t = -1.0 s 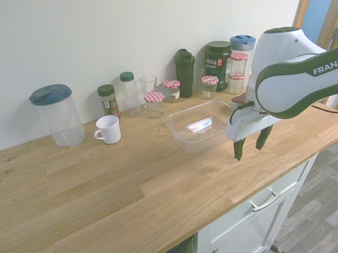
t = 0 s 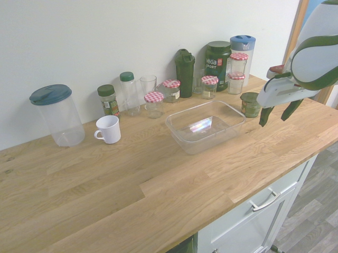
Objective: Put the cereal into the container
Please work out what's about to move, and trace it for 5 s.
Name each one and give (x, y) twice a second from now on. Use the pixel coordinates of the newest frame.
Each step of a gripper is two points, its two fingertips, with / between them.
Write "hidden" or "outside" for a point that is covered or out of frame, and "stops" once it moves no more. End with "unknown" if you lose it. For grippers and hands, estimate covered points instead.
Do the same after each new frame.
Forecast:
small green cereal cup: (251, 105) (251, 105) (251, 105) (251, 105) (251, 105) (250, 103) (251, 97) (255, 87) (238, 81) (216, 91) (206, 108)
robot gripper: (262, 125)/(283, 120) (269, 121)/(290, 118) (261, 117)/(281, 115) (251, 113)/(271, 112) (243, 109)/(262, 110) (241, 108)/(260, 109) (241, 103)/(260, 103) (245, 94)/(263, 94) (228, 89)/(247, 87) (206, 100)/(226, 96) (197, 116)/(216, 112)

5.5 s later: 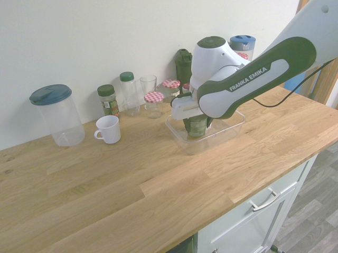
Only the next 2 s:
robot gripper: (189, 132)/(207, 127) (189, 132)/(208, 127) (190, 133)/(209, 127) (193, 133)/(213, 126) (198, 131)/(219, 123)

